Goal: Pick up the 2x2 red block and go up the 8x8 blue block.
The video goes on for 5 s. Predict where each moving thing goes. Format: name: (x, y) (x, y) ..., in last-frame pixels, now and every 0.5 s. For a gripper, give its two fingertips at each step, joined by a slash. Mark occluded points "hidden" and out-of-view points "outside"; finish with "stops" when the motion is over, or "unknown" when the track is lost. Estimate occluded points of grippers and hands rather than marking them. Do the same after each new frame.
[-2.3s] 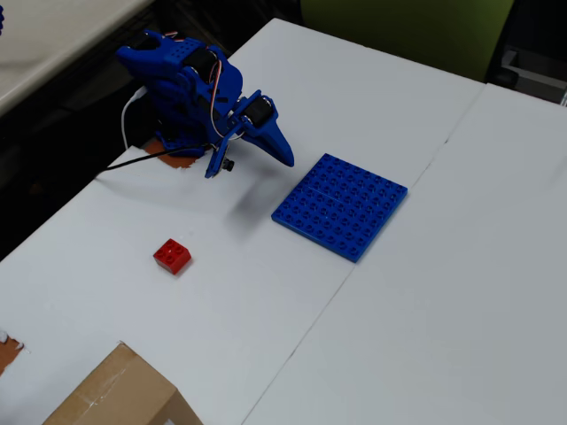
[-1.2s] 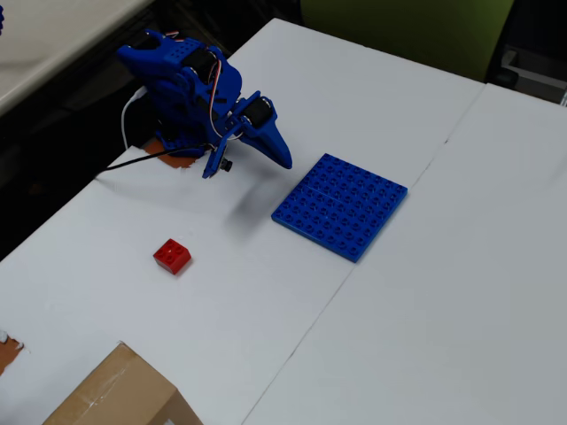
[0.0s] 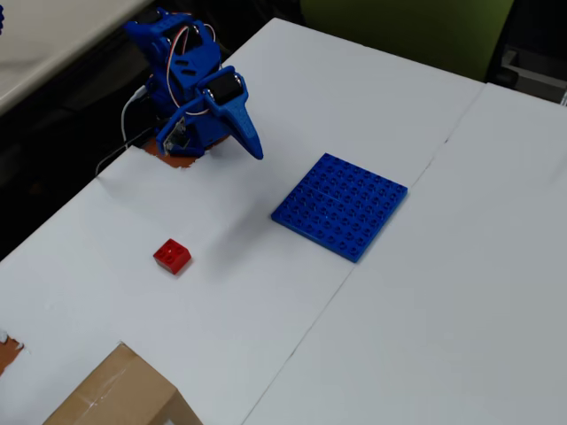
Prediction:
gripper: (263, 164)/(263, 164) (287, 164)/(287, 164) (313, 134)/(313, 134) (321, 148)/(321, 148) (240, 174)/(248, 170) (188, 212)/(205, 198) (170, 239)/(190, 219) (162, 260)/(187, 235) (159, 266)/(186, 239) (161, 267)/(179, 248) (163, 266)/(177, 251)

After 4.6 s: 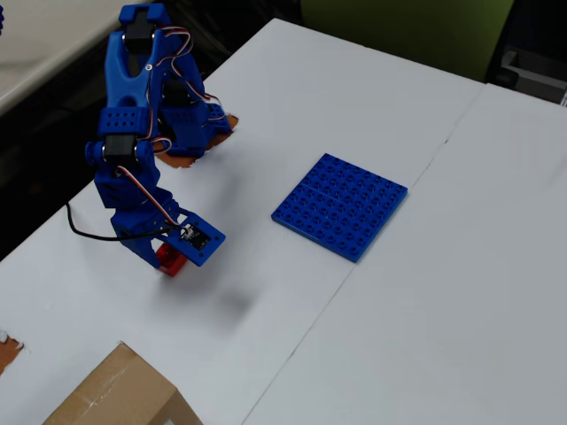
red 2x2 block: (171, 259) (172, 257) (190, 219) (208, 185) (250, 162) (292, 140) (313, 143) (329, 151) (345, 160) (343, 160) (338, 159)
gripper: (161, 267)/(178, 250) (164, 264)/(178, 249) (184, 232)/(196, 216) (200, 192)/(205, 180) (252, 166)/(246, 157) (296, 144)/(282, 135) (326, 154)/(309, 146) (341, 163)/(325, 156) (358, 164)/(340, 159) (347, 161)/(330, 155) (346, 162)/(329, 156)

